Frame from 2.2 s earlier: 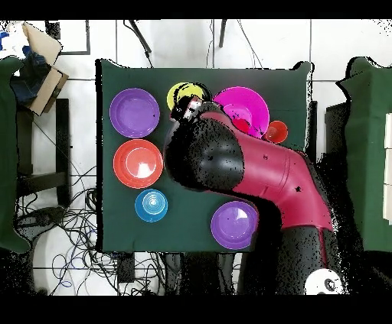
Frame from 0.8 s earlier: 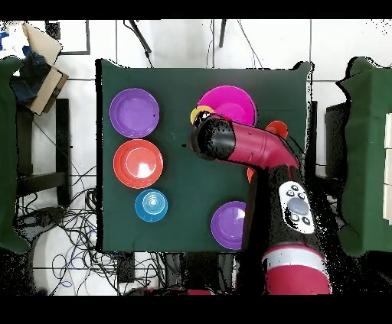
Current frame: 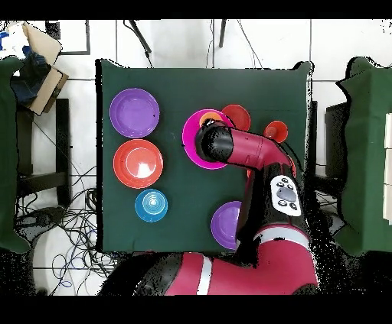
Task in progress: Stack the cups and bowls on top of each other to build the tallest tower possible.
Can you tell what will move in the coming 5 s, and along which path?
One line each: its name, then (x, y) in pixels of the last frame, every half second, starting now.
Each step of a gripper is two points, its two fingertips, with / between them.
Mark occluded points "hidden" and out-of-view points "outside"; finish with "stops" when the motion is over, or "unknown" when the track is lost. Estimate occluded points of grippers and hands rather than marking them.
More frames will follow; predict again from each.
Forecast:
yellow cup: (211, 123) (214, 123) (220, 123) (222, 124) (220, 127) (216, 124) (217, 117) (221, 119) (225, 123) stops
large pink bowl: (212, 139) (214, 140) (217, 137) (219, 138) (219, 140) (219, 140) (217, 135) (220, 135) (224, 136) stops
wide red cup: (235, 120) (238, 118) (243, 119) (247, 119) (250, 119) (251, 119) (251, 119) (255, 115) (259, 110) stops
gripper: (222, 126)/(222, 126) (227, 126)/(227, 126) (232, 125)/(232, 125) (235, 125)/(235, 125) (232, 130)/(232, 130) (230, 127)/(230, 127) (229, 114)/(229, 114) (224, 111)/(236, 116) (224, 118)/(236, 123) (227, 118)/(239, 123) (229, 116)/(241, 121)

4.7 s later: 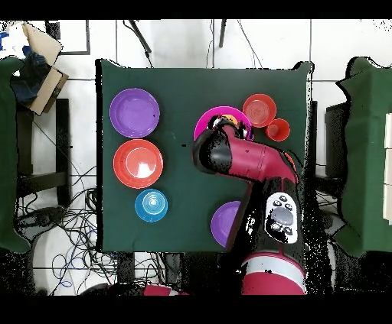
gripper: (228, 117)/(240, 121) (229, 116)/(240, 121) (219, 128)/(229, 134) (206, 133)/(216, 139) (199, 132)/(210, 137) (203, 129)/(214, 134) (212, 135)/(222, 140) (217, 145)/(227, 150) stops

